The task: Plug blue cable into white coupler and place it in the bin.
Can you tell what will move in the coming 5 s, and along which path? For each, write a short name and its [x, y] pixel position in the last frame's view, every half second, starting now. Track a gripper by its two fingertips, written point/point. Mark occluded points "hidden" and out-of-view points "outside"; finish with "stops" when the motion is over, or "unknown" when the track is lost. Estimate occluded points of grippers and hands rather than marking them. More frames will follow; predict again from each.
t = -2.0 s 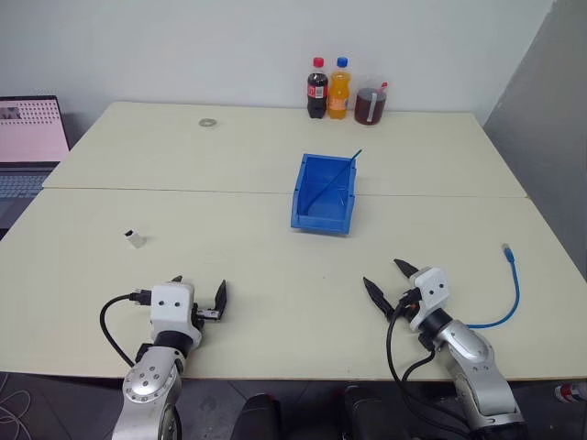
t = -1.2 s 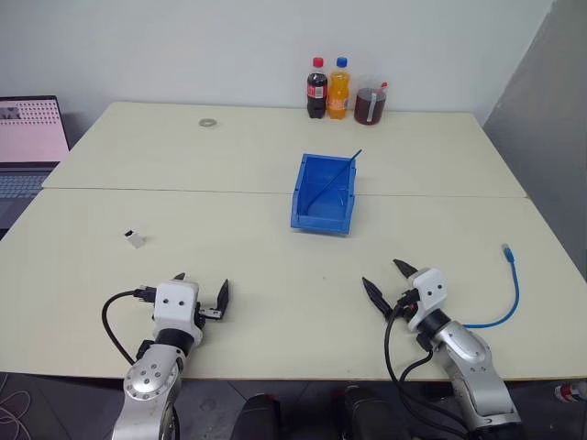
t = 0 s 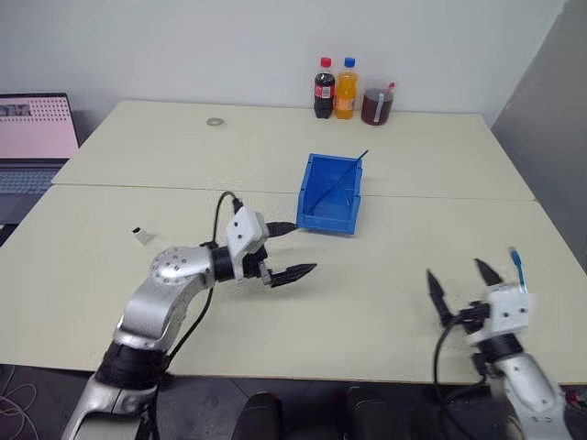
blue ethernet cable: [509, 293] [509, 293] [509, 293] [504, 295] [398, 276] [317, 292] [315, 287] [315, 287] [316, 286] [322, 280] [348, 253]
left gripper: [300, 226]/[317, 265] [358, 245]/[360, 290] [360, 248]/[360, 293] [349, 249]/[350, 294] [254, 276]/[263, 314] [217, 278]/[231, 314] [220, 283]/[233, 320] [233, 277]/[247, 312] [250, 283]/[258, 303] [264, 286]/[267, 292] [281, 266]/[285, 272]
right gripper: [427, 269]/[475, 258] [507, 276]/[553, 273] [505, 291]/[531, 291] [504, 287]/[507, 284] [389, 273]/[391, 269] [305, 289]/[306, 284] [301, 288]/[301, 279] [310, 294]/[309, 253] [313, 296]/[315, 254] [315, 298]/[321, 257] [316, 289]/[327, 257]

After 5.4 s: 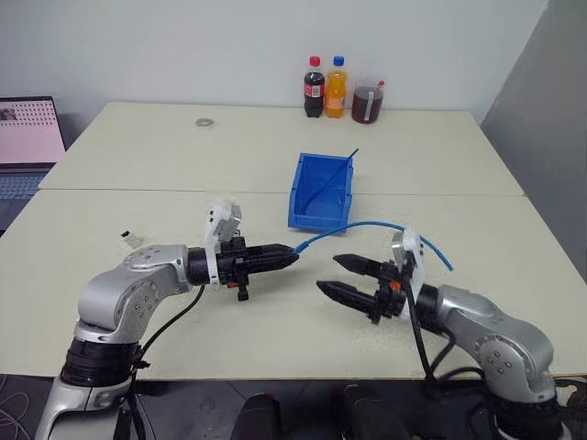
blue ethernet cable: [370, 231] [390, 214] [401, 203] [402, 204] [402, 208] [397, 202] [394, 201] [391, 198] [391, 197] [397, 195] [401, 203]
left gripper: [295, 249]/[299, 257] [303, 244]/[306, 252] [307, 243]/[311, 250] [306, 247]/[309, 254] [305, 248]/[308, 256] [302, 251]/[306, 259] [302, 252]/[305, 260] [302, 254]/[307, 262] [304, 253]/[308, 262] [264, 260]/[278, 288] [154, 255]/[205, 258]
right gripper: [316, 282]/[333, 258] [312, 261]/[327, 243] [311, 247]/[323, 235] [312, 248]/[318, 241] [312, 257]/[317, 248] [305, 254]/[310, 243] [302, 254]/[306, 244] [301, 253]/[304, 245] [302, 251]/[305, 245] [309, 244]/[312, 238] [318, 248]/[321, 242]

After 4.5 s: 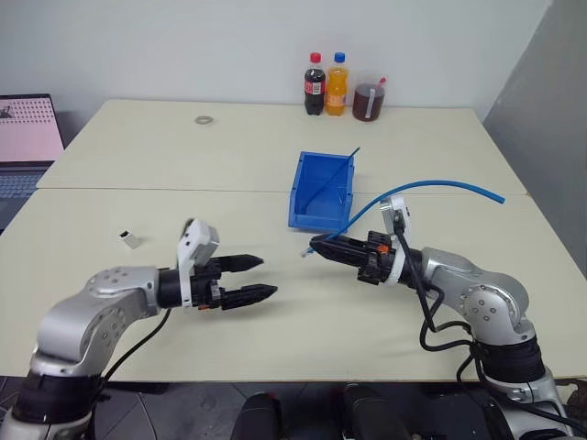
blue ethernet cable: [397, 195] [401, 203] [399, 204] [397, 204] [397, 204] [397, 204] [400, 206] [418, 222] [393, 245] [345, 263] [330, 270]
white coupler: [135, 239] [135, 239] hidden hidden hidden hidden hidden [269, 250] [278, 277] [280, 285] [280, 285]
left gripper: [264, 260]/[278, 288] [154, 255]/[205, 258] [129, 253]/[178, 242] [112, 250]/[157, 230] [110, 247]/[155, 227] [125, 243]/[144, 233] [143, 242]/[154, 237] [245, 243]/[251, 252] [283, 270]/[285, 287] [287, 278]/[289, 295] [286, 278]/[288, 295]
right gripper: [309, 244]/[312, 238] [318, 248]/[321, 242] [317, 250]/[320, 244] [316, 250]/[319, 245] [316, 250]/[319, 245] [317, 250]/[320, 245] [320, 250]/[322, 244] [333, 261]/[336, 255] [315, 266]/[319, 258] [289, 278]/[291, 270] [283, 280]/[286, 272]

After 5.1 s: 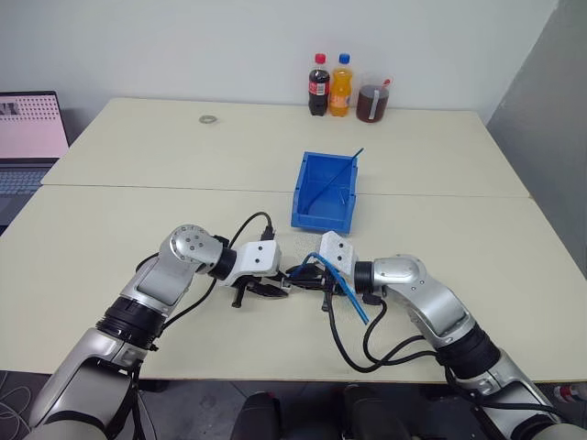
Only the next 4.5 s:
blue ethernet cable: [328, 270] [327, 275] [324, 279] [320, 286] [316, 292] [321, 273] [335, 218] [350, 164] [314, 166] [283, 179]
white coupler: [280, 285] [280, 285] [279, 286] [278, 287] [277, 288] [283, 273] [301, 233] [318, 194] [325, 202] [331, 208]
left gripper: [286, 278]/[288, 295] [286, 278]/[288, 295] [286, 278]/[288, 296] [285, 279]/[287, 297] [284, 280]/[286, 298] [280, 271]/[284, 291] [272, 246]/[281, 272] [263, 222]/[278, 254] [270, 214]/[285, 250] [256, 210]/[275, 241]
right gripper: [283, 280]/[286, 272] [284, 280]/[287, 273] [283, 281]/[286, 274] [280, 282]/[282, 275] [276, 284]/[279, 277] [283, 268]/[285, 261] [303, 226]/[304, 220] [323, 184]/[323, 179] [327, 174]/[345, 157] [358, 185]/[380, 165]

